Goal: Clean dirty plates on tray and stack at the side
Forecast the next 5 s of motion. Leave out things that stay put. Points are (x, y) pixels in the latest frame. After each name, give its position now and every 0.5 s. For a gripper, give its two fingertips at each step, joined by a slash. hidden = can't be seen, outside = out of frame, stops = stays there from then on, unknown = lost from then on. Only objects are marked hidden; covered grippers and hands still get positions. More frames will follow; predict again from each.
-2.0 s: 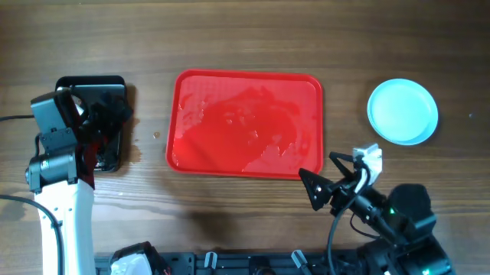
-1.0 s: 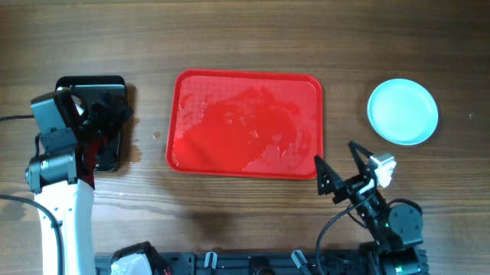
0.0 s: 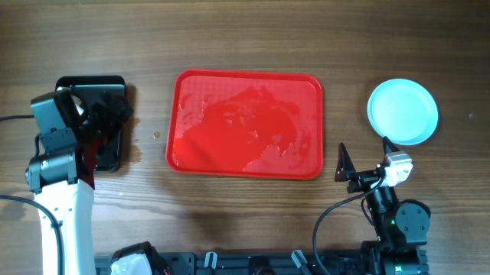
robot's left gripper: (101, 131)/(124, 101) (101, 131)/(124, 101) (101, 131)/(124, 101) (92, 134)/(116, 102) (87, 143)/(112, 111) (117, 159)/(144, 133) (125, 168)/(152, 145) (128, 163)/(159, 147) (131, 151)/(166, 142) (138, 153)/(172, 149) (137, 152)/(171, 148)

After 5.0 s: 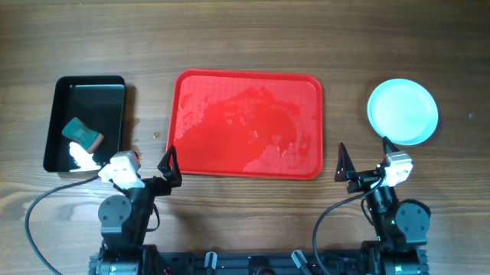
robot's left gripper: (137, 152)/(171, 148) (132, 150)/(168, 148) (131, 145)/(167, 144) stops

